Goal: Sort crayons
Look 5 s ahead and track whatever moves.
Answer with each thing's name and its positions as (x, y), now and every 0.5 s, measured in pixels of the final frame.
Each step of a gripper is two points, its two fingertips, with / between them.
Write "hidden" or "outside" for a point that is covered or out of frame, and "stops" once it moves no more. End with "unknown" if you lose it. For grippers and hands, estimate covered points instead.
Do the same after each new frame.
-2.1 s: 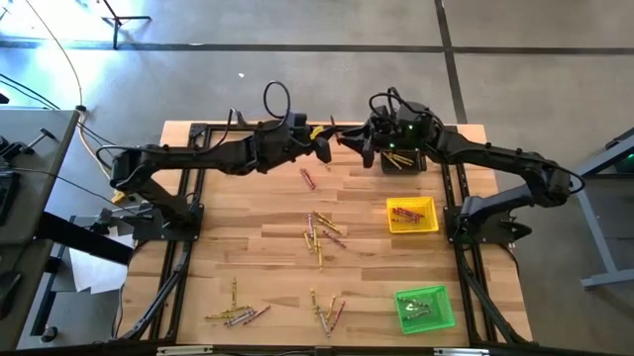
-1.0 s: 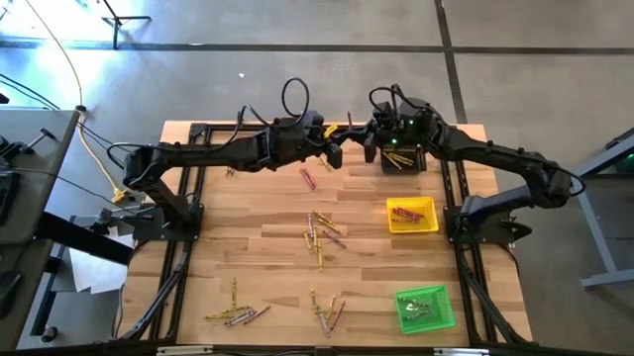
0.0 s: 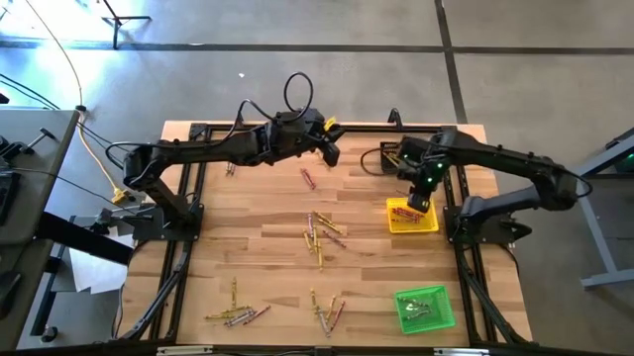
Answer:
robot's left gripper: (340, 125)/(344, 130) (315, 116)/(319, 121) (298, 113)/(303, 117) (277, 141)/(281, 145) (278, 142)/(282, 147) (264, 142)/(269, 147) (239, 123)/(245, 127) (238, 123)/(244, 126) (238, 123)/(244, 126) (239, 125)/(245, 129) (242, 130)/(248, 134)
robot's right gripper: (412, 202)/(412, 201) (417, 221)/(417, 220) (409, 213)/(411, 210) (382, 179)/(383, 176) (358, 159)/(361, 156) (332, 158)/(337, 152) (322, 159)/(327, 154) (322, 156)/(328, 151) (322, 162)/(327, 158) (326, 162)/(329, 160) (346, 168)/(346, 168)

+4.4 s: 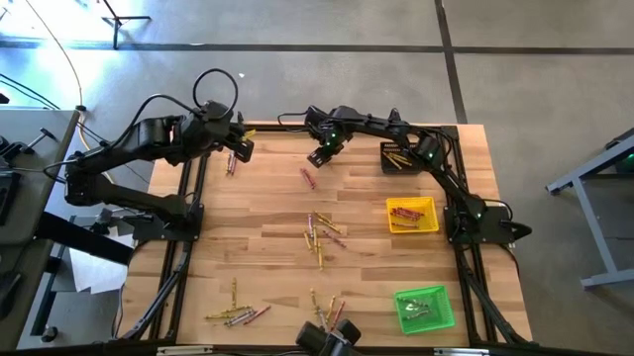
gold crayon: (324, 160) hidden hidden hidden (393, 159) (393, 160) (395, 160) hidden hidden hidden (395, 160)
robot's left gripper: (239, 125)/(245, 128) (242, 129)/(247, 133) (241, 132)/(247, 136) (239, 129)/(245, 133) (240, 117)/(247, 120) (257, 126)/(263, 129) (240, 153)/(246, 156) (223, 171)/(229, 176) (215, 172)/(220, 176) (219, 166)/(225, 170) (219, 163)/(224, 167)
robot's right gripper: (324, 162)/(328, 159) (343, 168)/(343, 167) (352, 160)/(352, 160) (379, 155)/(379, 155) (400, 159)/(400, 158) (401, 160)/(403, 157) (394, 160)/(399, 156) (348, 165)/(354, 162) (317, 179)/(322, 175) stops

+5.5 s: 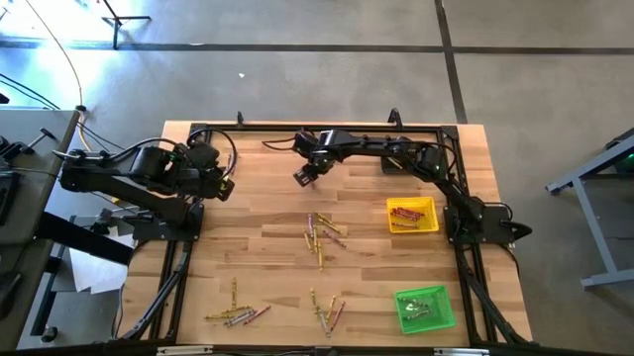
pink crayon: (309, 178) (310, 178) (311, 177) (313, 174) (328, 175) hidden (405, 216) stops
robot's right gripper: (310, 176)/(315, 172) (309, 178)/(314, 175) (309, 178)/(314, 175) (317, 176)/(318, 175) (323, 169)/(324, 168) (354, 185)/(355, 184) (401, 214)/(401, 214) (408, 211)/(410, 210) (386, 204)/(390, 202) (334, 174)/(338, 173) (308, 183)/(313, 178)

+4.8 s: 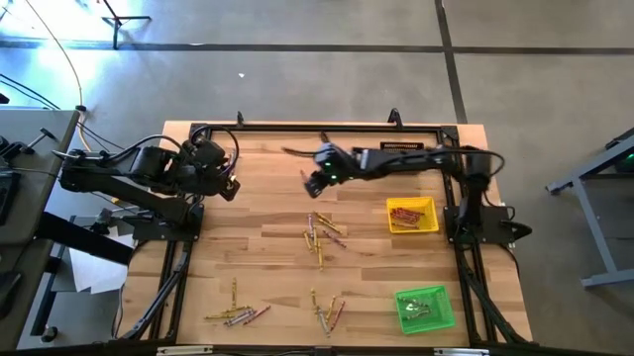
pink crayon: (307, 181) (307, 181) (307, 181) (311, 181) (312, 181) (321, 182) (335, 184) hidden (408, 222) stops
robot's right gripper: (309, 180)/(313, 177) (304, 179)/(312, 175) (306, 180)/(312, 176) (310, 180)/(316, 176) (318, 185)/(323, 181) (321, 182)/(322, 181) (341, 187)/(341, 187) (383, 200)/(383, 199) (416, 219)/(417, 218) (418, 222)/(419, 219) (384, 205)/(386, 201)

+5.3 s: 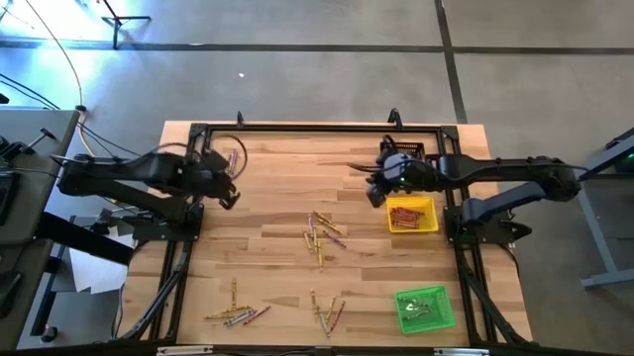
gold crayon: (234, 293) (234, 293) (234, 293) (234, 293) (234, 293) hidden hidden (308, 173) (347, 162) (358, 156) (361, 155)
robot's left gripper: (224, 175)/(229, 179) (226, 241)/(230, 245) (233, 276)/(238, 277) (231, 290)/(237, 291) (229, 288)/(234, 289) (236, 284)/(236, 284) (268, 235)/(268, 235) (308, 172)/(308, 172) (347, 159)/(347, 159) (361, 149)/(361, 149) (361, 151)/(361, 151)
robot's right gripper: (368, 179)/(371, 176) (357, 189)/(360, 186) (357, 199)/(359, 195) (359, 199)/(360, 195) (359, 200)/(361, 195) (361, 199)/(363, 195) (391, 184)/(394, 180) (396, 167)/(400, 164) (384, 164)/(389, 158) (365, 165)/(372, 158) (355, 160)/(361, 153)

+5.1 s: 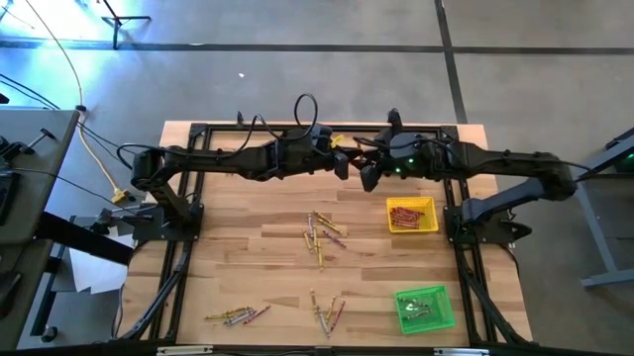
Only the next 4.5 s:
gold crayon: (361, 155) (361, 155) (375, 150) (395, 151) (399, 156) (399, 159) hidden hidden hidden hidden
robot's left gripper: (361, 151)/(361, 151) (361, 152)/(361, 152) (361, 154)/(363, 155) (364, 169)/(366, 172) (365, 174)/(366, 177) (365, 178)/(366, 181) (312, 211)/(314, 214) (300, 225)/(305, 227) (306, 236)/(310, 237) (310, 243)/(317, 244)
robot's right gripper: (353, 161)/(359, 154) (354, 160)/(355, 159) (360, 159)/(360, 159) (402, 147)/(403, 147) (405, 154)/(405, 153) (399, 152)/(404, 148) (383, 173)/(387, 169) (381, 200)/(383, 193) stops

